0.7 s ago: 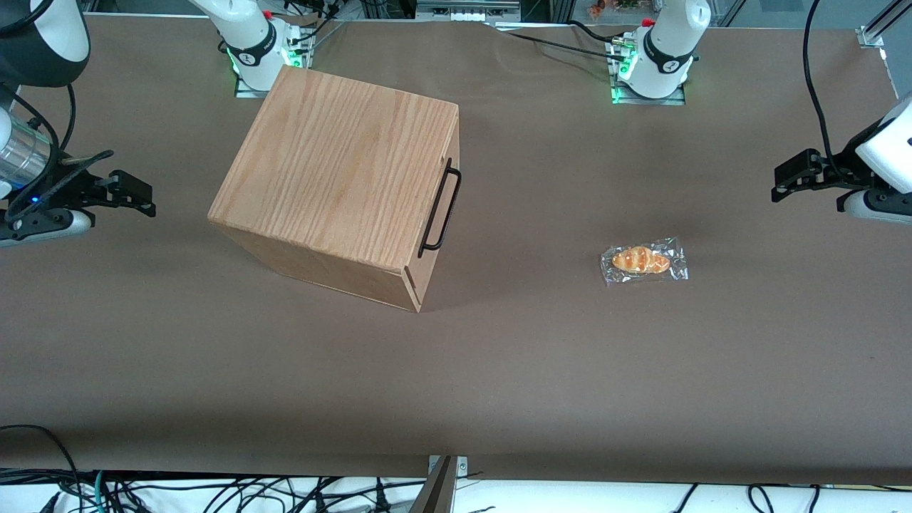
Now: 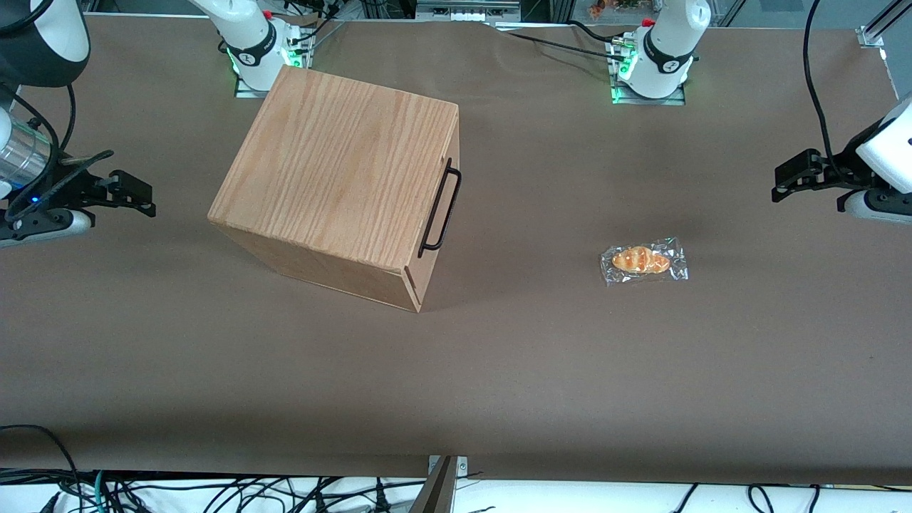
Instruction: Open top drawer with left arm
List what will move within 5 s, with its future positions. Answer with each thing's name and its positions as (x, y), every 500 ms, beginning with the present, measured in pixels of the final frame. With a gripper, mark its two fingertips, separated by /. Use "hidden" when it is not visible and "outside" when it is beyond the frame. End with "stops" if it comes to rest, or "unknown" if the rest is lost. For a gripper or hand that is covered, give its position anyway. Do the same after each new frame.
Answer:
gripper: (776, 196)/(837, 204) (776, 196)/(837, 204) (776, 196)/(837, 204) (776, 196)/(837, 204) (776, 196)/(837, 204) (734, 203)/(790, 215) (632, 217)/(678, 235) (515, 216)/(556, 234) (462, 205)/(502, 223) (442, 209)/(481, 225) (446, 224)/(485, 239)

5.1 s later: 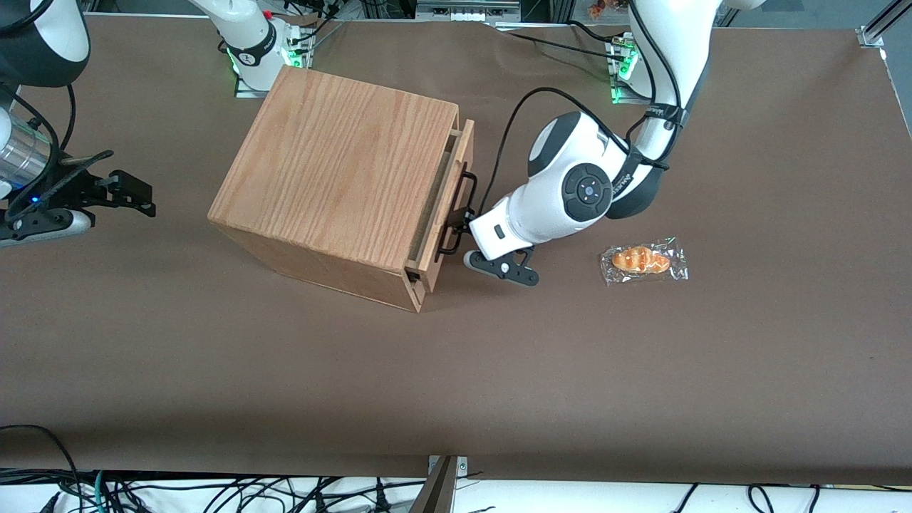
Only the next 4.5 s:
wooden top drawer with black handle: (366, 190) (413, 200) (428, 204) stops
gripper: (454, 231)/(494, 245) (494, 260)/(535, 271) (511, 267)/(551, 276) (521, 265)/(562, 274) (585, 277)/(627, 282) (694, 274)/(736, 283) (760, 251)/(814, 262) (775, 183)/(837, 194) (770, 174)/(830, 181) (768, 176)/(827, 183)

